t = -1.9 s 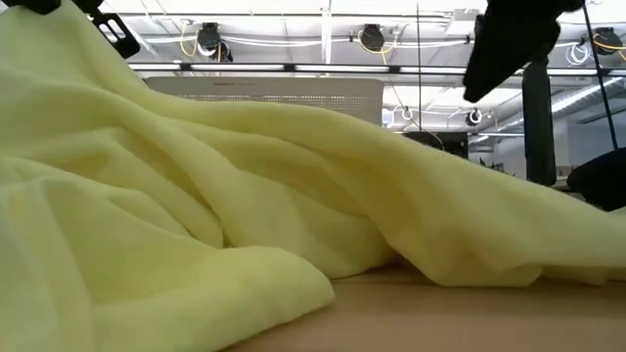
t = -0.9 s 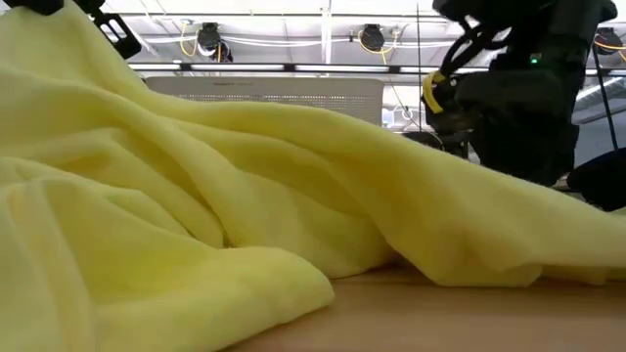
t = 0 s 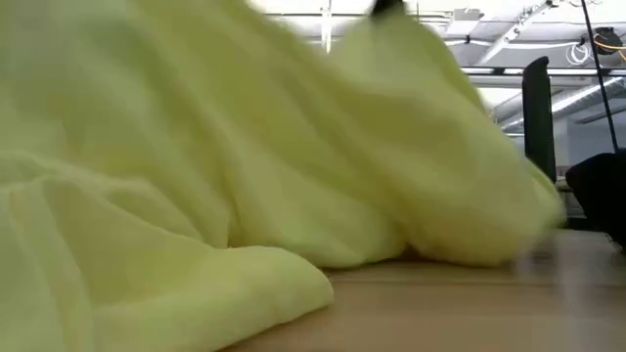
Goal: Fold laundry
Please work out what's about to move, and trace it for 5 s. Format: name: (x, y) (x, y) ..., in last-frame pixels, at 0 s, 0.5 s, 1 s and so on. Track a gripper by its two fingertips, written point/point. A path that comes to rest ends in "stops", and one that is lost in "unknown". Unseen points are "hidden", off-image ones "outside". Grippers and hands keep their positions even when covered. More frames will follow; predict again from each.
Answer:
yellow shirt: (220, 156) (176, 142) (233, 109) (266, 86) (201, 103) (217, 121) (233, 139) (246, 175) (254, 214) (254, 216) (254, 219)
robot's left gripper: outside outside outside outside outside outside outside outside (103, 96)/(99, 95) (82, 74)/(60, 67) outside
robot's right gripper: (375, 11)/(375, 11) outside outside outside outside outside outside (405, 48)/(405, 48) (416, 142)/(416, 142) (425, 149)/(429, 152) (412, 193)/(426, 191)

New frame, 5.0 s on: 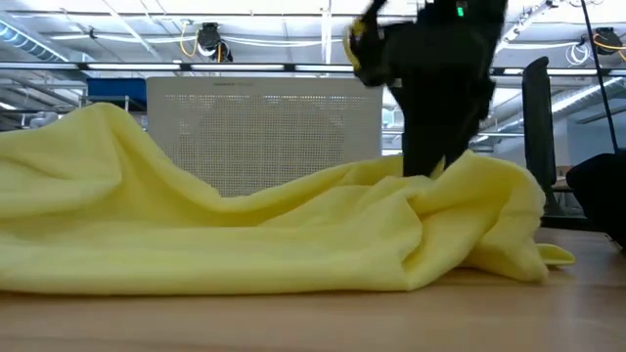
yellow shirt: (254, 219) (264, 218) (274, 217) (269, 203) (253, 193) (202, 210) (183, 211) stops
robot's left gripper: outside outside outside outside outside outside outside outside outside (117, 66)/(48, 60) (148, 26)/(42, 8)
robot's right gripper: (412, 193)/(426, 191) (459, 254)/(469, 242) (468, 229)/(468, 229) (497, 106)/(497, 106) (312, 11)/(312, 11) (174, 66)/(177, 70) (136, 92)/(171, 141) outside outside stops

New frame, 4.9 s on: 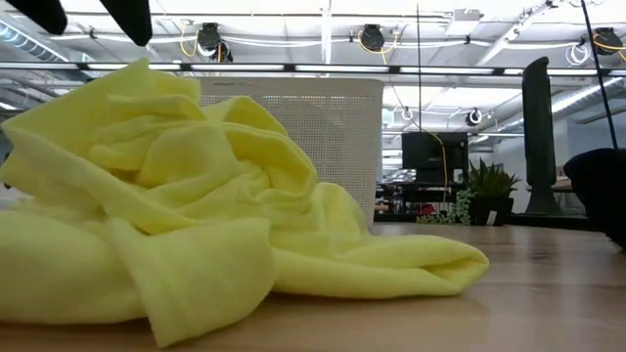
yellow shirt: (181, 210) (181, 210) (208, 217) (237, 222) (260, 211) (237, 164) (214, 117) (235, 39) (262, 8) (297, 34) (300, 83)
robot's left gripper: (141, 22)/(45, 4) (154, 109)/(36, 127) (126, 264)/outside (185, 274)/(94, 309) (172, 284)/(167, 286) (194, 103)/(190, 103) outside outside outside outside (298, 63)/(299, 63)
robot's right gripper: outside outside outside outside outside outside outside outside outside outside (413, 31)/(425, 23)

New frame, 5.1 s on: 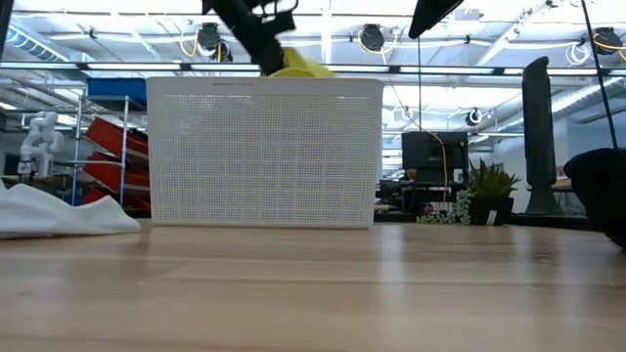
yellow shirt: (298, 93) (293, 119) (291, 122) (291, 122) (291, 122) (294, 119) (305, 110) (305, 110) (299, 119) (295, 123) (294, 123)
robot's left gripper: (291, 79)/(291, 79) (277, 145)/(277, 146) (263, 164)/(263, 165) (270, 95)/(269, 98) (237, 64)/(236, 65) (197, 62)/(191, 53) (202, 28)/(199, 22) outside (177, 72)/(173, 72) (184, 55)/(180, 52) outside
robot's right gripper: (414, 34)/(426, 26) (413, 35)/(426, 27) (410, 37)/(423, 30) (410, 38)/(423, 30) (406, 37)/(420, 30) (412, 49)/(423, 44) (393, 41)/(403, 43) (390, 39)/(400, 41) (389, 39)/(399, 40) (393, 36)/(402, 40) (538, 18)/(543, 33)

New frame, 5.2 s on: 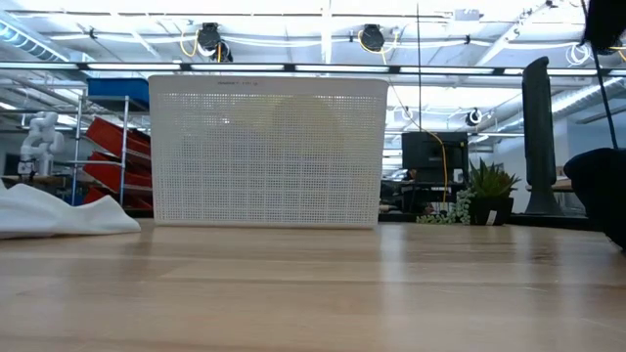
black shorts: (611, 196) (614, 213) (528, 182) (336, 135) (318, 162) (326, 168) (332, 174) (335, 176) (337, 176) (321, 177) (263, 180)
robot's right gripper: (598, 45)/(604, 52) outside (508, 116)/(509, 116) outside outside outside outside outside outside outside outside

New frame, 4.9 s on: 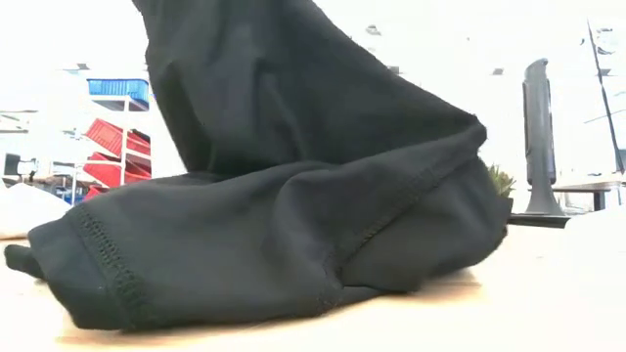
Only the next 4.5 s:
black shorts: (269, 181) (240, 178) (240, 178) (225, 184) (207, 167) (274, 136) (255, 161) (240, 186) (240, 175) (240, 164)
robot's left gripper: outside outside outside outside outside outside outside (183, 73)/(181, 72) (204, 53)/(203, 52) outside
robot's right gripper: outside (428, 124)/(449, 143) (422, 193)/(449, 223) (447, 282)/(458, 294) (383, 69)/(383, 70) outside outside (247, 85)/(248, 85) (214, 31)/(225, 59) outside/(211, 37)

